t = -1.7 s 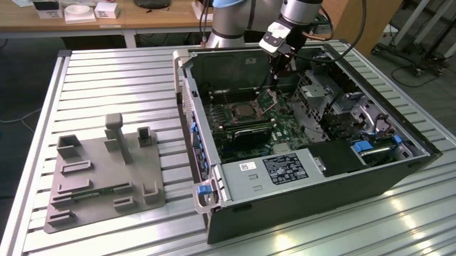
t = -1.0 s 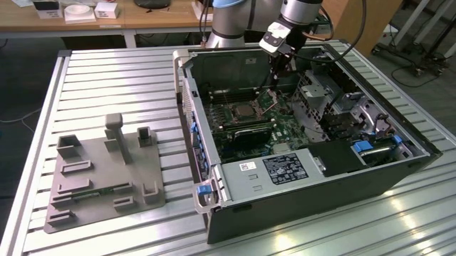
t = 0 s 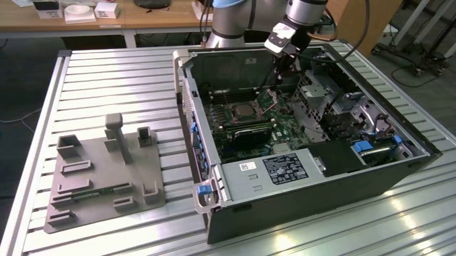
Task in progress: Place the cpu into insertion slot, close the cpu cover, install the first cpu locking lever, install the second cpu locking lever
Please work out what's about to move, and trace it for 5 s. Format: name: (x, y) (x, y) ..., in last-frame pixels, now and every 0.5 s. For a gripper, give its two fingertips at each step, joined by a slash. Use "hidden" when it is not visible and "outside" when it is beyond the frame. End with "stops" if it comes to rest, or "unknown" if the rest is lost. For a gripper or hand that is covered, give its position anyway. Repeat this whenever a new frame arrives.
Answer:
gripper: (277, 86)/(277, 86) (279, 87)/(279, 87) (280, 88)/(280, 88) (281, 89)/(281, 89) (282, 89)/(282, 89) (283, 89)/(283, 89) (283, 89)/(283, 89) (283, 90)/(283, 89) (283, 92)/(283, 91) (283, 93)/(283, 93) (282, 96)/(281, 95)

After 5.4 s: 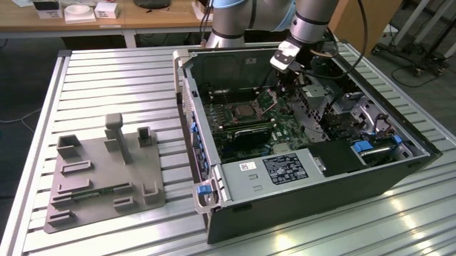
metal cpu socket cover: (267, 102) (267, 102) (266, 101) (266, 101) (265, 101) (264, 100) (262, 100) (260, 100) (258, 100) (254, 102) (249, 105)
gripper: (280, 97)/(280, 97) (278, 98)/(278, 98) (276, 98)/(276, 98) (276, 98)/(276, 98) (274, 98)/(274, 98) (272, 99)/(272, 98) (270, 99)/(270, 99) (268, 99)/(268, 99) (266, 99)/(266, 99) (264, 100)/(264, 100) (262, 100)/(262, 100)

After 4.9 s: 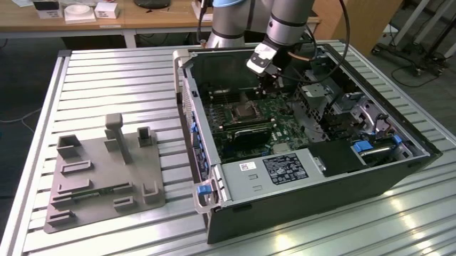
gripper: (263, 100)/(263, 100) (261, 100)/(261, 100) (259, 100)/(259, 100) (257, 101)/(257, 101) (255, 103)/(255, 103) (254, 105)/(254, 105) (252, 105)/(252, 105) stops

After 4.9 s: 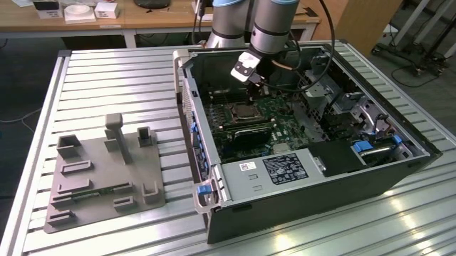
gripper: (250, 106)/(250, 106) (249, 106)/(249, 106) (248, 106)/(248, 106) (247, 107)/(247, 107) (245, 108)/(245, 108) (242, 109)/(242, 109) (242, 109)/(242, 109) (241, 109)/(241, 109) (239, 110)/(239, 110) stops

